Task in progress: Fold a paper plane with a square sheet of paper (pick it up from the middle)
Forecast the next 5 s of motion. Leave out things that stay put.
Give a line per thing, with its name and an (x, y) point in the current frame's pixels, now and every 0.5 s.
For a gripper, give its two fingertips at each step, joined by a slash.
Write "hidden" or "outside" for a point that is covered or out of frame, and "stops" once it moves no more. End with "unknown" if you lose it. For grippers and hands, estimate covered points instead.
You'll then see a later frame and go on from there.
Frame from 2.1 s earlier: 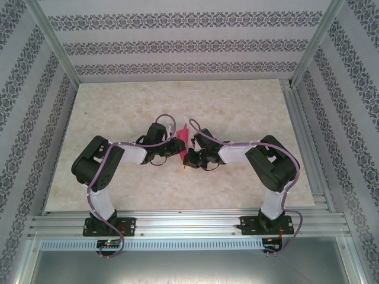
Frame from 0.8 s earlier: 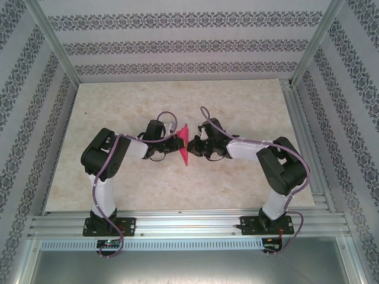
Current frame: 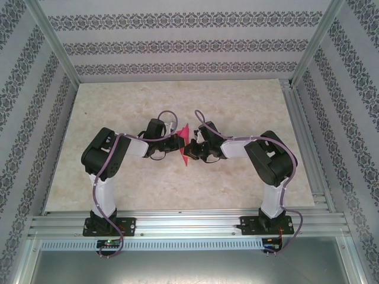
robot's left gripper: (185, 144)/(186, 144) (183, 143)/(187, 141) (177, 134)/(179, 133) (186, 130)/(187, 129) (190, 132)/(192, 131) (187, 138)/(189, 137) stops
robot's right gripper: (183, 155)/(183, 155) (182, 156)/(182, 156) (182, 156)/(182, 156) (182, 156)/(182, 156) (182, 156)/(182, 156) (182, 156)/(182, 156) (181, 156)/(181, 156) (182, 159)/(182, 159) (183, 151)/(183, 151) (185, 146)/(185, 146) (183, 151)/(183, 151)

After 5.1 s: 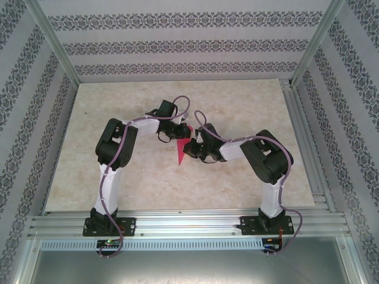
red paper plane: (184, 141) (184, 141) (184, 141) (184, 141) (184, 141) (185, 141) (186, 142) (191, 139) (204, 133) (217, 127) (218, 128)
robot's left gripper: (189, 137)/(190, 137) (189, 137)/(190, 137) (189, 136)/(192, 136) (182, 112)/(188, 111) (161, 128)/(167, 125) (145, 123)/(152, 119) stops
robot's right gripper: (182, 152)/(182, 152) (179, 158)/(180, 158) (181, 158)/(183, 159) (197, 141)/(199, 142) (185, 127)/(190, 129) (176, 146)/(184, 147) (179, 149)/(188, 148) (178, 147)/(186, 147) (188, 151)/(189, 151) (212, 134)/(212, 134) (213, 134)/(222, 134)

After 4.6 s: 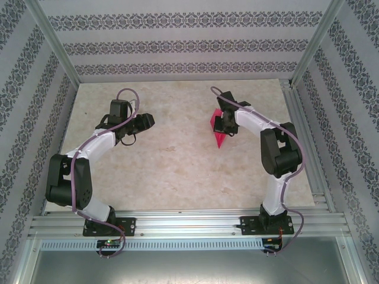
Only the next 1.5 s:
robot's left gripper: (146, 124)/(153, 121) (139, 123)/(150, 119) (104, 133)/(126, 131) (107, 133)/(128, 134)
robot's right gripper: (219, 132)/(219, 132) (213, 132)/(226, 132) (249, 130)/(270, 131) (250, 131)/(271, 133)

